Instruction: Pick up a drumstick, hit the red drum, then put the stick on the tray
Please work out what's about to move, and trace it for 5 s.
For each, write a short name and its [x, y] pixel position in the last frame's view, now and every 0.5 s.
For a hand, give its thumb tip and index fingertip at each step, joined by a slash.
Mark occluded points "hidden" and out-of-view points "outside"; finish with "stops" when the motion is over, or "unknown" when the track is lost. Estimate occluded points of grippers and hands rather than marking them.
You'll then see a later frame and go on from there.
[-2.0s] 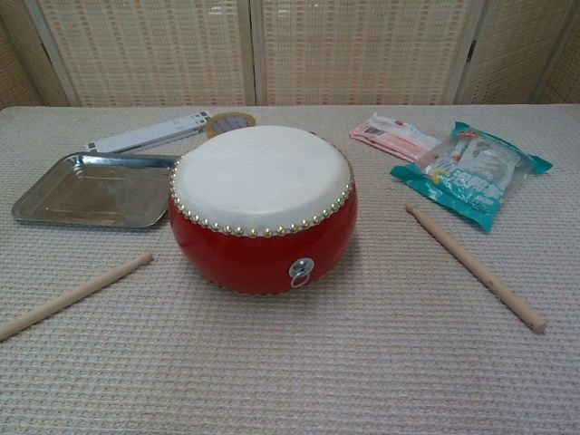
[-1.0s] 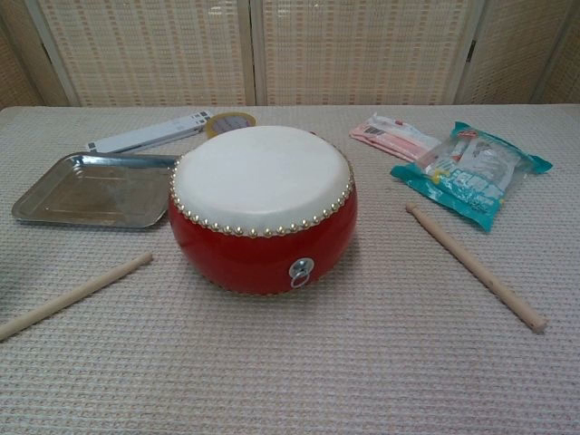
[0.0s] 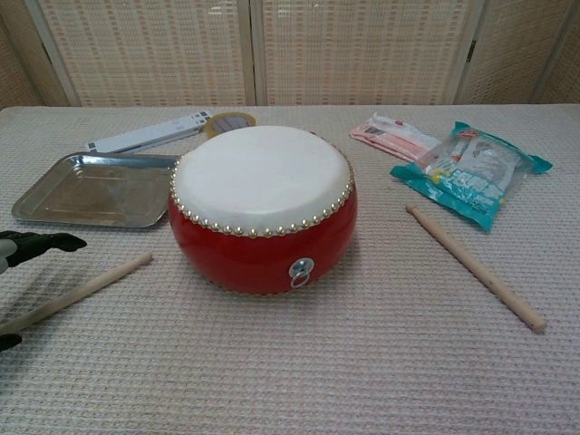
wooden drumstick: [70, 297] [65, 289] [61, 281] [60, 277] [60, 277] [67, 287] [73, 294] [73, 294] [70, 292] [65, 282] [54, 244]
left robot hand: [20, 339]/[85, 244] [0, 324]/[50, 263] [24, 300]/[66, 254] [41, 285]/[75, 251] [44, 288]/[73, 258] [53, 302]/[80, 274] [74, 307]/[98, 281] [88, 305]/[108, 281] [88, 301]/[106, 285] [82, 290]/[97, 275] [66, 250]/[77, 230]

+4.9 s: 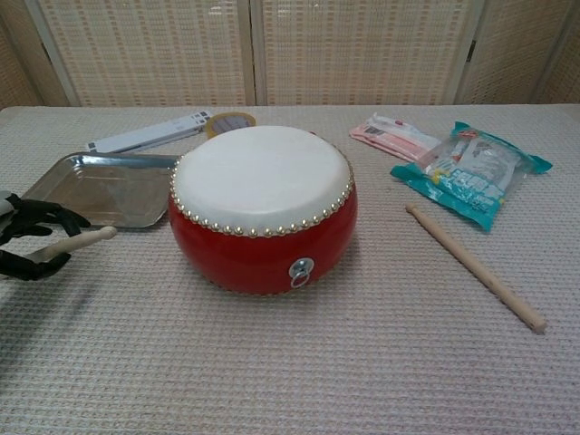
wooden drumstick: [56, 249] [43, 223] [32, 205] [21, 206] [4, 222] [2, 234] [6, 212] [16, 204] [25, 199] [26, 210] [23, 221]
left robot hand: [69, 256]/[77, 236] [52, 227]/[77, 210] [39, 204]/[74, 192] [27, 193]/[65, 189] [14, 184]/[52, 192] [34, 173]/[54, 186] [40, 156]/[47, 168] [57, 162]/[57, 176] [67, 169]/[62, 183] [70, 180]/[60, 194] [77, 200]/[56, 219]

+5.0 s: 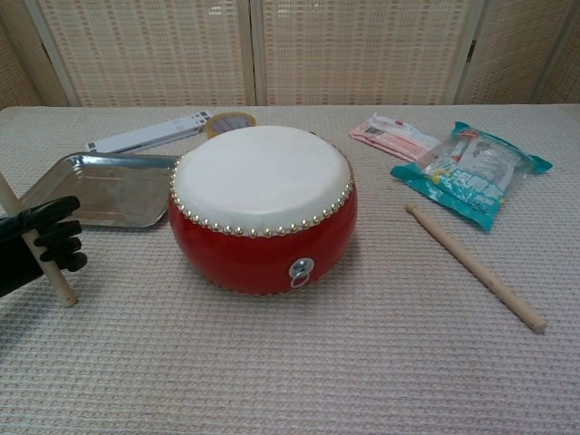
wooden drumstick: [23, 222] [22, 225] [30, 219] [46, 221] [54, 216] [35, 157] [94, 113] [155, 133] [157, 133] [160, 128] [167, 132]
left robot hand: [78, 201]/[56, 221] [99, 233]/[44, 231] [110, 257]/[41, 248] [108, 257]/[41, 253] [102, 254]/[39, 251] [72, 207]/[27, 194] [101, 148]/[62, 133] [139, 149]/[113, 137] [142, 144]/[116, 134] [143, 138]/[119, 129] [150, 144]/[126, 135]

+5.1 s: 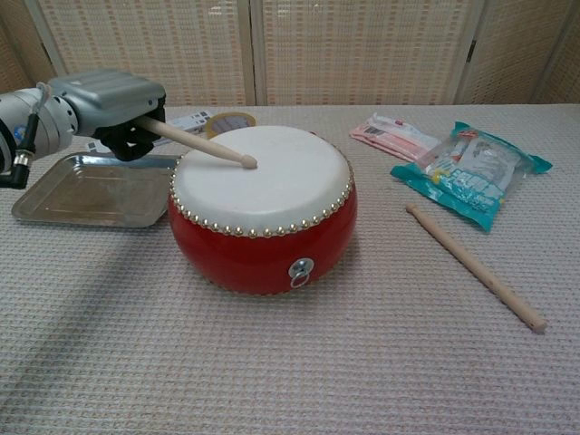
wooden drumstick: [169, 132] [172, 99] [172, 125] [173, 104] [170, 105] [166, 127] [163, 104] [162, 119] [163, 134] [133, 95] [99, 115]
left robot hand: [151, 145]/[127, 136] [159, 125]/[129, 111] [156, 143]/[130, 131] [162, 130]/[131, 115] [158, 130]/[127, 117] [150, 146]/[125, 135] [154, 128]/[122, 115] [151, 140]/[123, 128] [151, 152]/[125, 141] [126, 124]/[97, 110] [86, 138]/[63, 126]

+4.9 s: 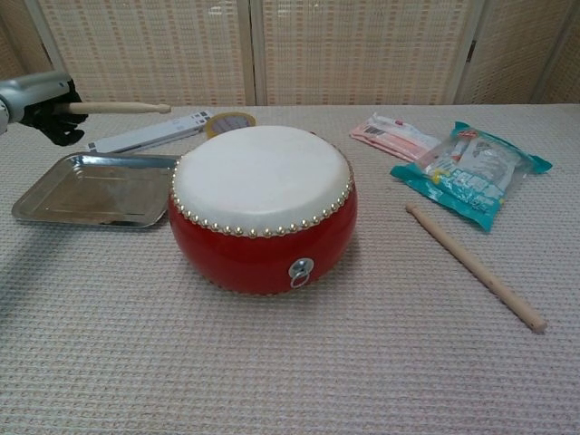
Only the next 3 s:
wooden drumstick: [94, 108] [119, 142] [124, 152] [125, 156] [127, 181] stops
left robot hand: [82, 132]/[59, 121] [100, 160]/[82, 150] [103, 166]/[120, 163] [102, 177]/[130, 130] [99, 174]/[125, 121] [71, 141]/[92, 78] outside

